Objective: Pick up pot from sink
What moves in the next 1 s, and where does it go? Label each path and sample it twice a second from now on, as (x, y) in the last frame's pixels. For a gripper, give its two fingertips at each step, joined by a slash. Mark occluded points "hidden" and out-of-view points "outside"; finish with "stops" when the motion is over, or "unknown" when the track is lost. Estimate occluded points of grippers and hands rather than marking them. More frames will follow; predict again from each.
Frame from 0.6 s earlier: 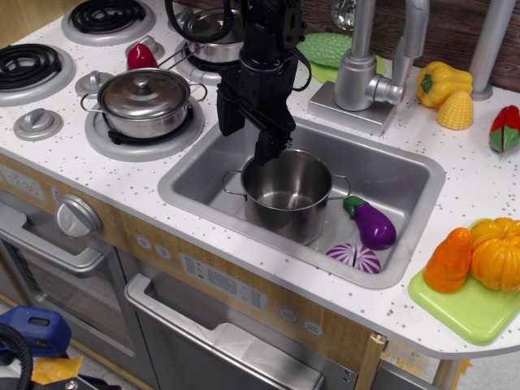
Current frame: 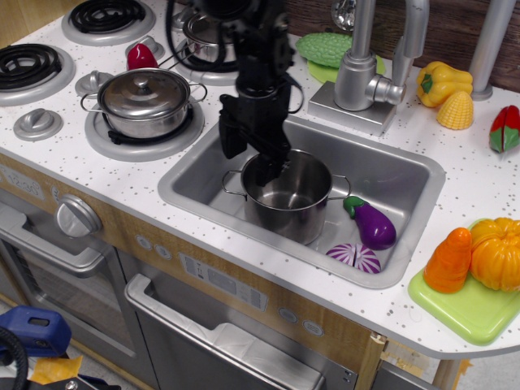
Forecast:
open steel pot: (286, 196) (284, 194) (274, 185)
black gripper: (231, 155)/(263, 182) (233, 168)/(254, 186) (236, 165)/(246, 167)

